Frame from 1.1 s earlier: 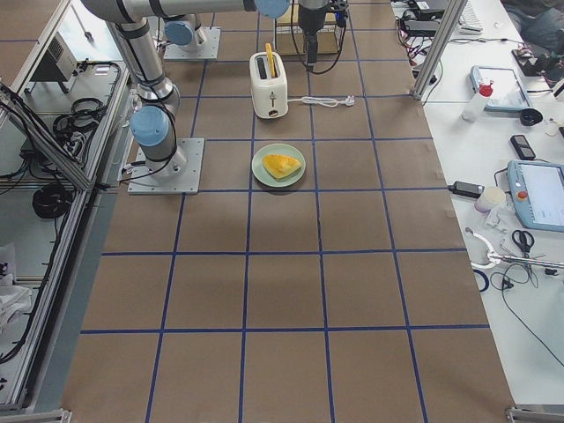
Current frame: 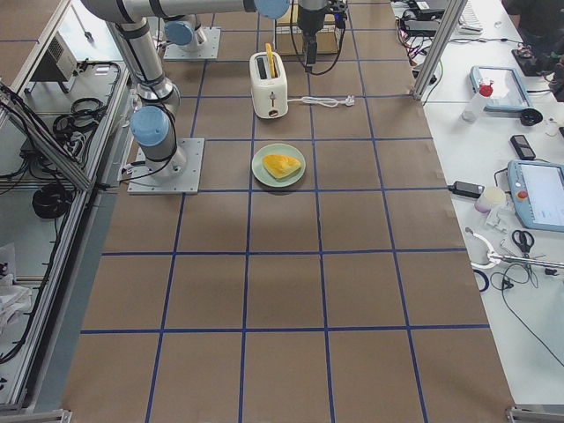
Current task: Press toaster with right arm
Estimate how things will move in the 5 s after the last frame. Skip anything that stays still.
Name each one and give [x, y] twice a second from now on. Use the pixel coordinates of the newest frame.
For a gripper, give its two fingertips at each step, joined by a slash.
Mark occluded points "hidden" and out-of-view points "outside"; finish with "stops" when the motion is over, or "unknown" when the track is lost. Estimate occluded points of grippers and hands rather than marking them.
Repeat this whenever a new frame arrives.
black robot gripper: [308, 71]/[308, 70] [301, 74]/[301, 72] [294, 76]/[293, 74] [287, 78]/[285, 76] [272, 80]/[269, 78] [271, 83]/[268, 81] [273, 86]/[270, 85] [277, 93]/[274, 92] [274, 98]/[272, 97] stops

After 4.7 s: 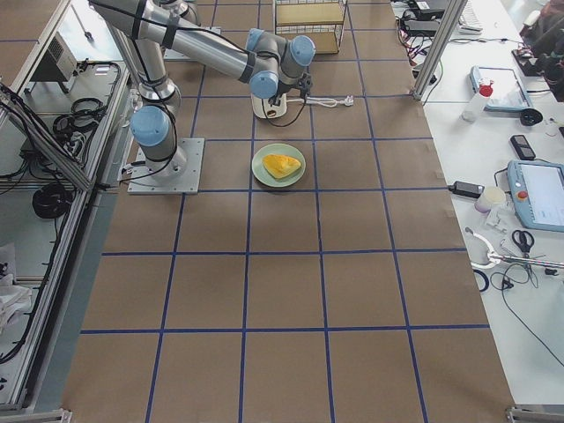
black robot gripper: [272, 100]/[270, 100] [271, 102]/[268, 101] [270, 103]/[267, 102] [273, 102]/[270, 101] [280, 97]/[277, 96] [291, 91]/[288, 90] [305, 83]/[304, 81] [319, 75]/[319, 72] [318, 75]/[318, 72] stops

